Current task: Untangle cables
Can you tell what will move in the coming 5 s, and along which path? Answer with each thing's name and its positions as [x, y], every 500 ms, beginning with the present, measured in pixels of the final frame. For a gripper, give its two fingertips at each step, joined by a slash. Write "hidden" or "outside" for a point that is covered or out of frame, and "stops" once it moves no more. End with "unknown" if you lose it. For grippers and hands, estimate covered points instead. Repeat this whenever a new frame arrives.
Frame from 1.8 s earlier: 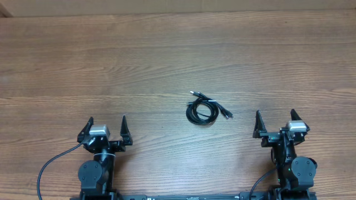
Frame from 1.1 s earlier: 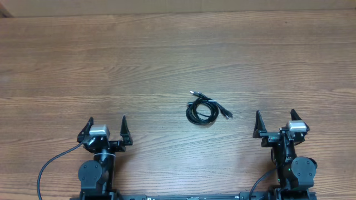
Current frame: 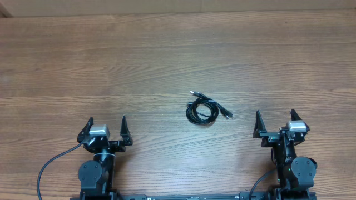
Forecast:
robot's left gripper: [93, 118]/[122, 116] [93, 118]/[122, 116] [93, 118]/[122, 116] [93, 118]/[122, 116] [93, 118]/[122, 116] [93, 118]/[122, 116] [93, 118]/[122, 116] [93, 118]/[122, 116] [102, 105]/[134, 115] [125, 95]/[150, 100] [151, 111]/[176, 114]
robot's right gripper: [259, 112]/[290, 110] [259, 112]/[290, 110] [259, 112]/[290, 110] [259, 112]/[290, 110] [259, 112]/[290, 110] [259, 112]/[290, 110] [259, 112]/[290, 110] [259, 112]/[290, 110] [259, 112]/[290, 110] [259, 112]/[290, 110] [250, 115]/[278, 109]

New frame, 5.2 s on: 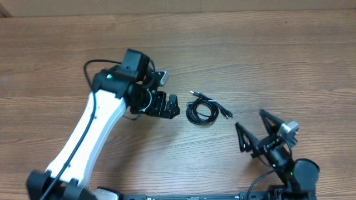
robot's left gripper: [153, 109]/[178, 111] [155, 110]/[180, 109] [152, 109]/[177, 104] [128, 107]/[152, 96] [125, 107]/[150, 95] [125, 109]/[149, 97] [130, 109]/[154, 97] stops
robot's right gripper: [237, 124]/[258, 111] [254, 125]/[282, 117] [236, 103]/[253, 108] [199, 117]/[222, 115] [190, 120]/[208, 111] [195, 120]/[205, 115] [193, 118]/[196, 117] [192, 121]/[208, 114] [192, 106]/[214, 98] [203, 121]/[216, 116] [200, 119]/[215, 112]

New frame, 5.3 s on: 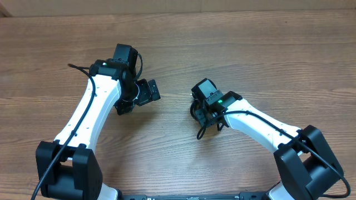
short black cable: [208, 108] [209, 109] [184, 107] [174, 104] [180, 91] [188, 89] [189, 99] [181, 99] [179, 89] [178, 71] [176, 62]
long black cable: [206, 110] [208, 111] [183, 108] [174, 105] [182, 94] [188, 93] [187, 103] [180, 107] [176, 109] [173, 109] [171, 109]
robot's left gripper: [132, 108]/[157, 97] [132, 108]/[157, 97] [153, 104]/[175, 97] [153, 100]/[174, 94] [148, 100]/[170, 92] [144, 102]/[154, 98] [146, 100]/[156, 96] [176, 70]/[183, 67] [189, 40]/[192, 35] outside outside
robot's right gripper: [202, 118]/[212, 113] [207, 119]/[207, 119] [179, 94]/[179, 94] [172, 91]/[172, 91] [189, 69]/[189, 69] [221, 44]/[221, 44] [263, 69]/[271, 74] [233, 76]/[253, 83] [197, 75]/[217, 76] [199, 78]/[221, 80] [196, 79]/[211, 83]

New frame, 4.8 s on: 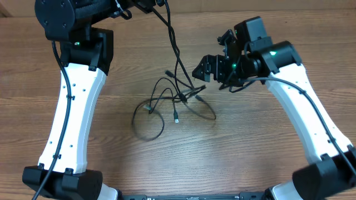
short black cable: [177, 61] [174, 62] [170, 63] [163, 60] [154, 53] [144, 46] [133, 49] [123, 52] [114, 48] [109, 47] [118, 28]
long black cable: [171, 108] [170, 111] [169, 112] [169, 114] [170, 117] [171, 120] stops
robot's left gripper: outside outside outside outside outside outside outside [108, 11]/[113, 1] outside outside outside
robot's right gripper: [195, 75]/[217, 79] [201, 91]/[209, 94] [192, 100]/[207, 104] [184, 110]/[203, 112] [187, 127]/[208, 129] [202, 131]/[222, 135] [197, 122]/[221, 129] [191, 122]/[215, 129] [187, 124]/[212, 129] [187, 125]/[212, 130] [186, 128]/[210, 132]

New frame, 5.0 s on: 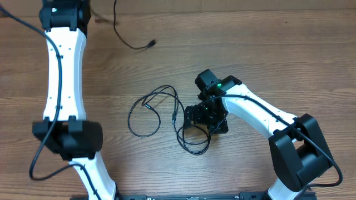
short black cable: [119, 27] [89, 47] [76, 57] [75, 58] [72, 56] [72, 56] [72, 56] [72, 56] [73, 57] [75, 57] [77, 57]
robot's left gripper: outside [8, 52]/[32, 34] [40, 63]/[61, 47] [51, 85]/[63, 63] [75, 72]/[66, 47] [58, 65]/[63, 43] [31, 39]/[50, 22] [43, 35]/[59, 28] [49, 41]/[65, 36] [57, 36]/[70, 33] [60, 28]/[78, 30]

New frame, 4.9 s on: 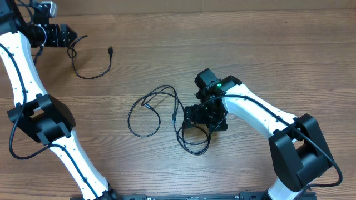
short black cable: [76, 57] [79, 57] [82, 56] [87, 51] [89, 43] [91, 34] [88, 31] [76, 38] stops
robot's left gripper: [59, 35]/[76, 35] [79, 27]/[92, 33] [82, 38]/[94, 45] [88, 33]/[88, 33] outside outside [50, 2]/[50, 2] outside [38, 52]/[46, 45] [75, 42]/[96, 34] [75, 43]/[93, 30]

